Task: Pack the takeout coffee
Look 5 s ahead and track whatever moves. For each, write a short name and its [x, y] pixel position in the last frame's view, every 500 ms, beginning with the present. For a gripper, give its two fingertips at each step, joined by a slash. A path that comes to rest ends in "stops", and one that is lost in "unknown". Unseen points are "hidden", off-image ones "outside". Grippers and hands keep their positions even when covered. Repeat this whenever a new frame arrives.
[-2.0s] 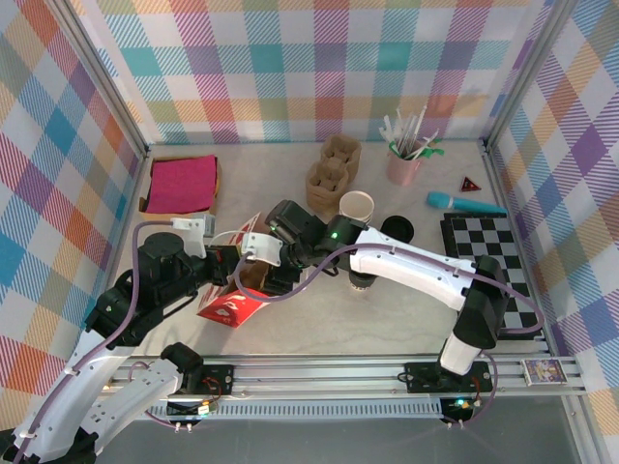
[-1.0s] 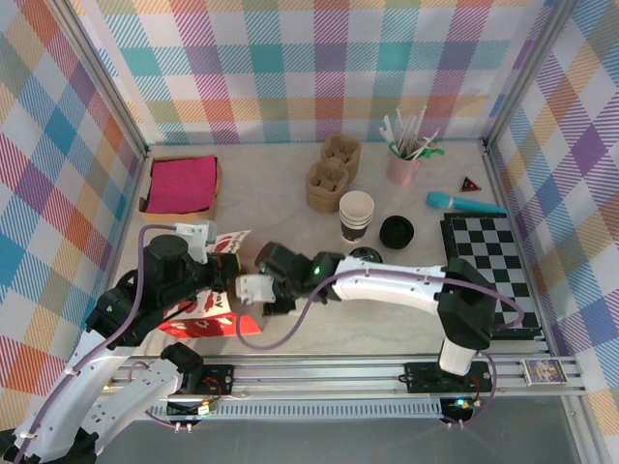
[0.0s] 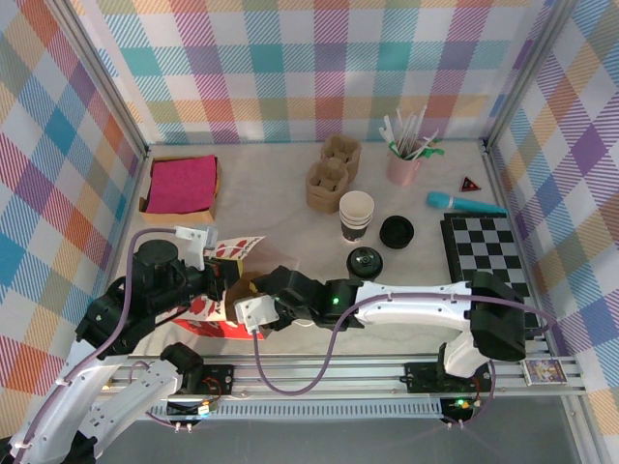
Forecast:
red and white paper bag: [232, 289] [234, 279] [236, 281] [234, 274] [229, 268] [224, 264] [208, 271] [204, 271] [202, 272] [203, 275] [206, 277]
brown pulp cup carrier: [244, 288] [244, 287] [243, 288] [245, 279] [265, 275] [312, 266] [296, 246] [294, 238] [296, 258] [296, 280] [294, 286]
robot's left gripper: [242, 263]/[243, 263] [246, 267]/[247, 267] [246, 268]/[247, 268] [240, 264]/[241, 264] [224, 250]/[224, 250] [200, 233]/[201, 233] [174, 229]/[175, 229] [177, 236]/[178, 236] [169, 231]/[170, 231] [179, 235]/[180, 235] [183, 236]/[183, 236]
robot's right gripper: [258, 311]/[253, 289] [255, 315]/[248, 295] [252, 304]/[248, 295] [256, 303]/[255, 300] [283, 306]/[283, 303] [331, 307]/[332, 305] [305, 290]/[306, 287] [307, 258]/[309, 255] [295, 293]/[296, 290] [295, 313]/[297, 310] [287, 319]/[292, 294]

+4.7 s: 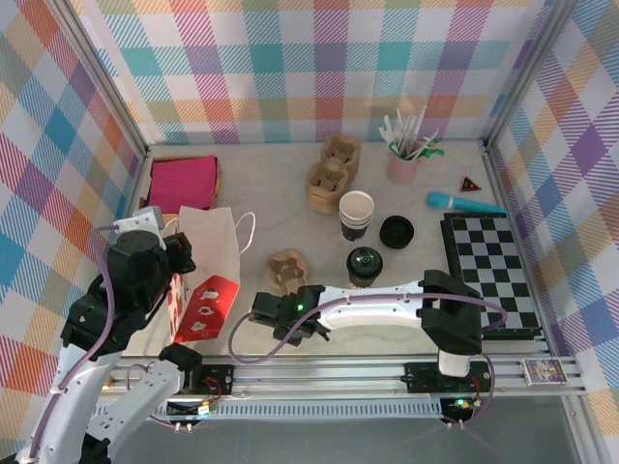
red and white paper bag: [205, 276] [206, 278] [207, 280] [207, 280] [207, 280] [207, 280] [210, 278] [214, 276] [218, 275] stops
brown pulp cup carrier: [294, 285] [295, 287] [295, 288] [295, 288] [295, 288] [297, 282] [307, 248] [284, 224] [257, 234] [251, 251] [247, 250]
robot's left gripper: [181, 236]/[182, 235] [183, 237]/[183, 236] [181, 238]/[181, 238] [181, 238]/[181, 238] [181, 238]/[181, 238] [180, 238]/[180, 238] [182, 238]/[182, 238] [204, 238]/[204, 238] [217, 238]/[217, 237] [220, 238]/[220, 238] [222, 239]/[223, 239]
robot's right gripper: [287, 330]/[295, 308] [299, 312]/[301, 274] [293, 305]/[290, 280] [293, 302]/[289, 279] [293, 301]/[289, 279] [292, 296]/[289, 285] [295, 269]/[294, 253] [280, 224]/[282, 207] [249, 233]/[252, 220] [247, 259]/[249, 246] [241, 253]/[243, 242]

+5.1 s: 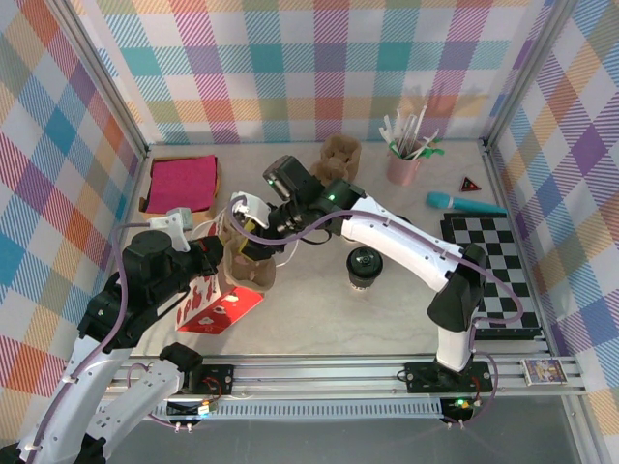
red and white paper bag: [220, 276] [218, 277] [213, 279] [210, 282] [209, 285] [205, 292] [214, 295] [221, 285] [229, 270] [236, 255] [242, 242]
brown pulp cup carrier: [246, 249] [245, 248] [245, 247] [246, 246] [246, 244] [250, 267] [251, 268] [256, 284] [252, 278] [248, 272] [245, 266]
robot's left gripper: [223, 239]/[223, 239] [224, 240]/[225, 239] [225, 241]/[226, 241] [228, 242]/[229, 242] [231, 238]/[232, 238] [233, 236]/[234, 236] [237, 235]/[238, 235] [237, 236]/[238, 236] [235, 232]/[236, 232] [238, 237]/[239, 237] [238, 237]/[238, 237]
robot's right gripper: [242, 252]/[243, 241] [240, 250]/[241, 239] [239, 251]/[241, 240] [239, 252]/[240, 240] [239, 248]/[240, 237] [244, 268]/[246, 256] [242, 268]/[244, 255] [249, 291]/[250, 279] [244, 275]/[248, 263] [249, 258]/[256, 248] [247, 254]/[256, 244]

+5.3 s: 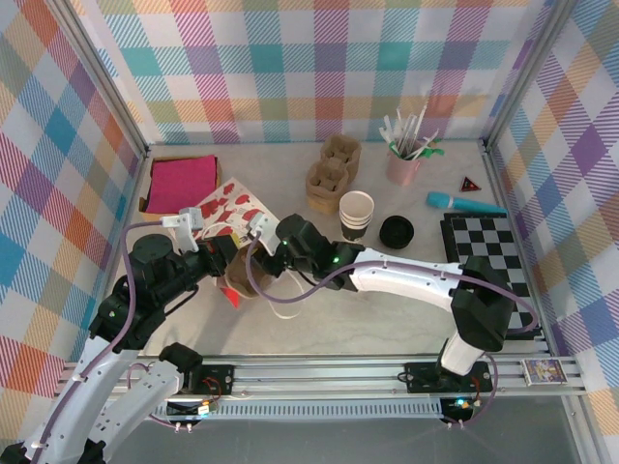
red and white paper bag: [241, 242] [246, 235] [245, 241] [249, 225] [247, 228] [241, 221] [273, 230] [268, 241] [271, 243] [268, 237] [256, 256]
brown pulp cup carrier: [248, 263] [259, 253] [248, 258] [248, 247] [246, 248] [243, 242] [270, 253] [269, 256] [265, 257] [259, 254] [254, 256]
robot's left gripper: [238, 237]/[238, 237] [236, 237]/[236, 237] [239, 236]/[239, 235] [239, 233]/[239, 233] [237, 231]/[237, 231] [234, 217]/[235, 217] [244, 219]/[244, 218] [239, 230]/[239, 229] [235, 234]/[235, 233] stops
robot's right gripper: [250, 252]/[257, 242] [260, 241]/[267, 232] [247, 248]/[255, 239] [239, 236]/[249, 226] [242, 239]/[251, 229] [246, 227]/[255, 216] [271, 242]/[279, 230] [269, 244]/[277, 232] [262, 244]/[270, 233] [255, 239]/[264, 228] [250, 241]/[265, 221]

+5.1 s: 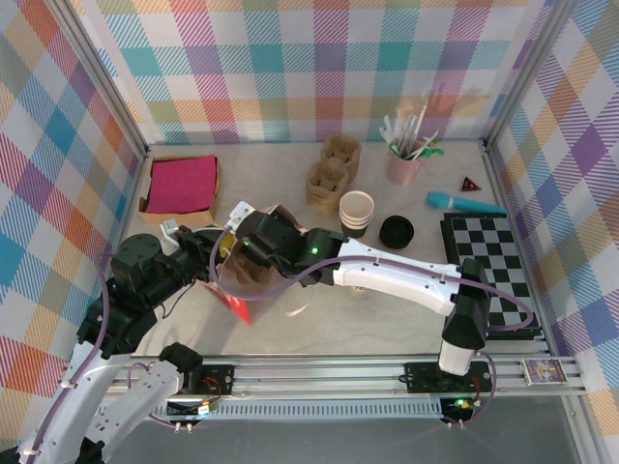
red and white paper bag: [252, 263] [265, 266] [266, 269] [266, 273] [265, 276] [261, 277] [255, 278] [250, 278] [248, 264] [246, 248] [242, 244]
brown pulp cup carrier: [253, 257] [259, 264] [264, 270] [268, 275] [273, 280] [268, 279] [261, 275] [254, 272] [251, 266] [242, 257] [235, 250]
robot's left gripper: [233, 231]/[233, 230] [236, 234]/[236, 234] [253, 251]/[253, 251] [240, 249]/[240, 248] [240, 235]/[241, 234] [243, 231]/[243, 230] [234, 229]/[234, 228] [235, 230]/[235, 230] [238, 227]/[238, 227] [219, 214]/[235, 200] [216, 210]/[237, 200]
robot's right gripper: [250, 241]/[266, 221] [255, 252]/[270, 230] [270, 281]/[282, 257] [252, 288]/[268, 254] [255, 298]/[272, 266] [257, 293]/[274, 266] [253, 277]/[280, 256] [250, 262]/[280, 239] [262, 239]/[293, 209] [285, 224]/[321, 199] [279, 223]/[314, 204]

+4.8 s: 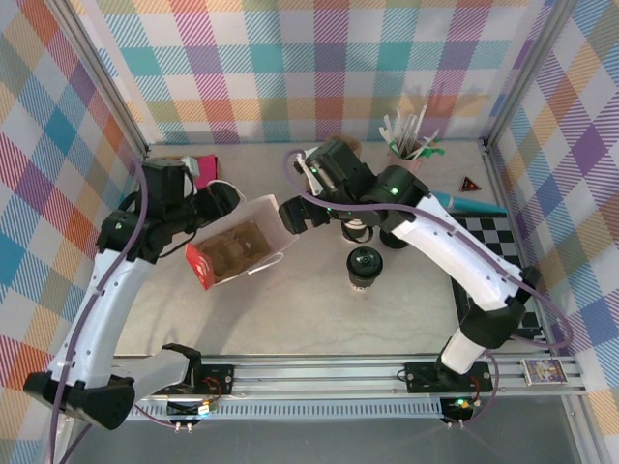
brown pulp cup carrier: [233, 250] [239, 249] [241, 246] [240, 244] [240, 246] [239, 247] [239, 247] [239, 247] [239, 247] [244, 248] [251, 250]
robot's left gripper: [212, 207]/[233, 195] [206, 212]/[240, 201] [199, 204]/[235, 195] [197, 213]/[235, 207] [195, 211]/[234, 208] [198, 211]/[236, 209] [199, 211]/[237, 208] [198, 211]/[236, 208] [195, 213]/[234, 211] [201, 215]/[239, 216] [202, 211]/[240, 212]
robot's right gripper: [289, 214]/[325, 195] [272, 224]/[306, 206] [261, 210]/[289, 197] [256, 203]/[283, 192] [265, 187]/[290, 180] [252, 209]/[278, 192] [247, 198]/[273, 179] [245, 199]/[270, 181] [242, 197]/[267, 179] [245, 188]/[271, 173] [246, 188]/[272, 174]

